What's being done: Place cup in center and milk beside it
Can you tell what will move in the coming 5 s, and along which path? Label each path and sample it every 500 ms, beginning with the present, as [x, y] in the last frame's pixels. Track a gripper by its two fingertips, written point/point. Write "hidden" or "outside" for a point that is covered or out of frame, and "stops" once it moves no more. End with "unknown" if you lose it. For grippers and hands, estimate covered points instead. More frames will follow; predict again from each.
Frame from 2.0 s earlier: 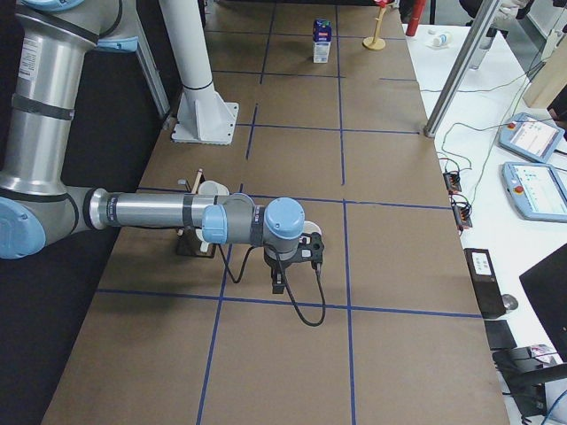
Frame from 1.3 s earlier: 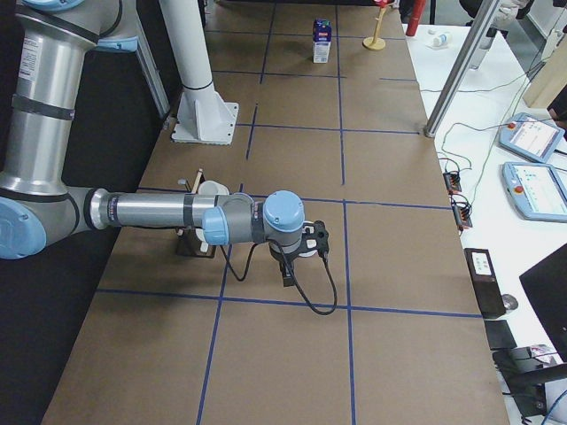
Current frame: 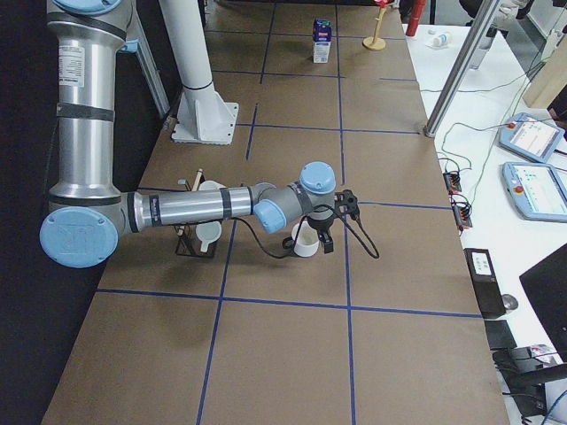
white cup with dark handle: [305, 239] [305, 239] [306, 237] [309, 229] [313, 219] [320, 184] [327, 150] [332, 124] [329, 125] [327, 127] hidden
robot's right gripper: [318, 225]/[326, 250] [311, 229]/[318, 253] [305, 236]/[311, 258] [307, 246]/[308, 251] [318, 227]/[319, 228] [341, 171]/[341, 172] [340, 136]/[340, 137] [329, 130]/[329, 131] [326, 131]/[325, 132] [335, 117]/[330, 130] [347, 121]/[345, 138]

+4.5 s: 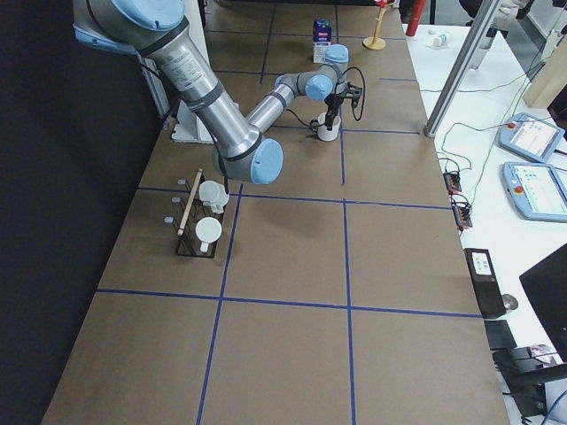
blue and white milk carton: [322, 41] [322, 41] [322, 41] [322, 41] [322, 41] [322, 41] [322, 41] [322, 41] [324, 41] [330, 45] [331, 63]
robot's left gripper: outside outside outside outside outside [329, 5]/[327, 12] [325, 17]/[325, 25] [323, 23]/[323, 32] [324, 28]/[324, 32] [336, 28]/[335, 32] [333, 53]/[333, 57]
robot's right gripper: [335, 117]/[330, 130] [347, 121]/[345, 137] [357, 160]/[361, 180] [331, 217]/[337, 242] [296, 254]/[298, 283] stops

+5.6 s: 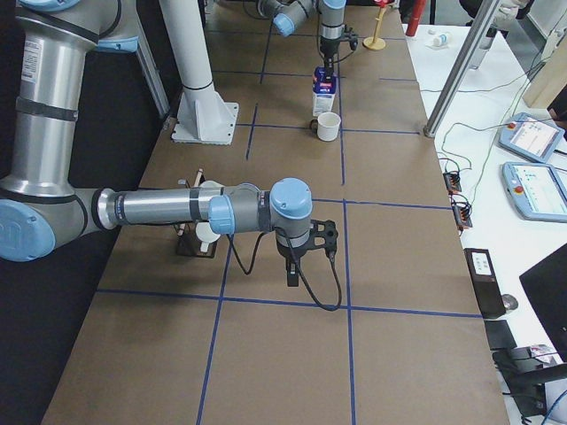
robot's left gripper: [328, 78]/[328, 83] [330, 87]/[330, 93] [332, 84]/[334, 95] [340, 65]/[339, 77] [340, 32]/[335, 41] outside/[320, 7] outside outside stops
robot's right gripper: [294, 251]/[294, 281] [294, 251]/[294, 281] [294, 251]/[294, 281] [294, 251]/[294, 281] [294, 251]/[294, 281] [293, 252]/[294, 282] [292, 255]/[292, 285] [286, 258]/[286, 288] [283, 261]/[282, 291] stops

